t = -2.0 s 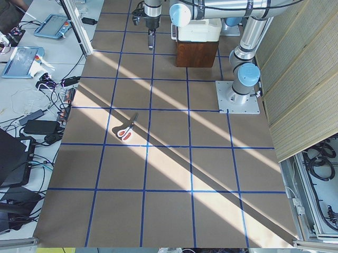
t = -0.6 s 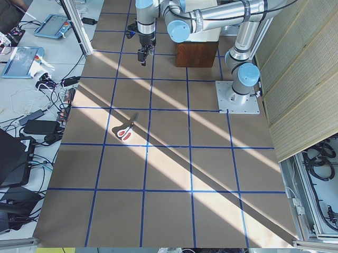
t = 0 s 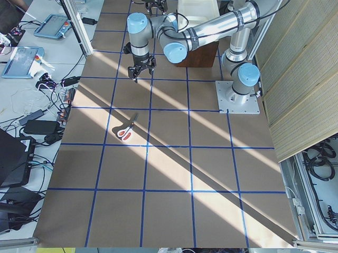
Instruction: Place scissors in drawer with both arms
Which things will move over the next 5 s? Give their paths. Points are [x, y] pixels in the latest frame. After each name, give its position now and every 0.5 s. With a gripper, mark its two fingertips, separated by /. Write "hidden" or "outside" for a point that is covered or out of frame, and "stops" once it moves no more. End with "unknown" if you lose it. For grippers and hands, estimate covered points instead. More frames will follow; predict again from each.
red and white scissors: [127, 130] [127, 130] [127, 130] [127, 130] [127, 130] [127, 130] [127, 130] [127, 130] [127, 129] [126, 122] [127, 114]
wooden drawer with white handle: [187, 34] [187, 34] [187, 34] [187, 34] [187, 34] [187, 34] [187, 34] [187, 34] [187, 34] [183, 34] [177, 34]
left gripper: [136, 82]/[151, 74] [131, 98]/[149, 94] [127, 107]/[145, 106] [123, 114]/[140, 116] [121, 121]/[136, 125] [123, 123]/[136, 126] [124, 124]/[135, 127] [126, 125]/[134, 127] [129, 124]/[132, 125] [128, 117]/[131, 118] [128, 109]/[131, 110]
right gripper: [151, 15]/[164, 14] [151, 19]/[163, 17] [153, 26]/[165, 22] [157, 33]/[168, 27] [163, 36]/[173, 30] [164, 36]/[174, 30] [165, 37]/[174, 30] [166, 37]/[174, 31] [166, 37]/[173, 32] [162, 37]/[169, 32] [156, 37]/[163, 33]

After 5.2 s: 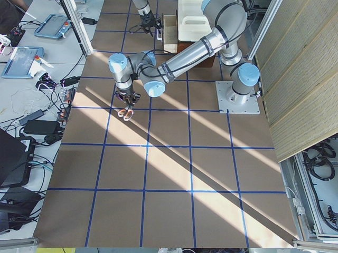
red and white scissors: [128, 110] [128, 110] [128, 110] [128, 105] [129, 100] [129, 94] [133, 77] [141, 56] [150, 43] [159, 33] [162, 33]
wooden drawer with white handle: [174, 34] [170, 34] [165, 34] stops
left gripper: [128, 105]/[132, 106] [129, 105]/[132, 106] [129, 105]/[132, 106] [129, 101]/[132, 102] [129, 95]/[132, 96] [129, 89]/[132, 90] [133, 73]/[136, 74] [140, 52]/[143, 53] [149, 40]/[152, 40] [158, 30]/[160, 30] [161, 31]/[164, 31]
right gripper: [153, 36]/[160, 33] [148, 36]/[156, 33] [143, 35]/[151, 34] [140, 30]/[150, 29] [138, 22]/[150, 22] [136, 15]/[150, 16] outside outside outside outside outside

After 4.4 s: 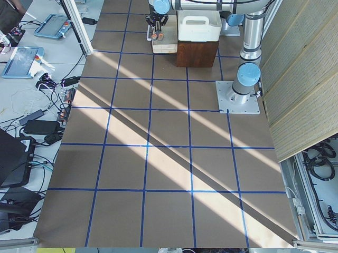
red and white scissors: [158, 33] [162, 33] [164, 34] [165, 35] [165, 37] [165, 38] stops
left gripper: [157, 30]/[160, 30] [161, 31]/[163, 31] [163, 31]/[166, 31] [164, 33]/[166, 33] [164, 34]/[167, 34] [163, 35]/[167, 35] [159, 32]/[169, 31] [155, 33]/[167, 30] [151, 37]/[160, 32] [147, 42]/[153, 34] [146, 44]/[150, 36]

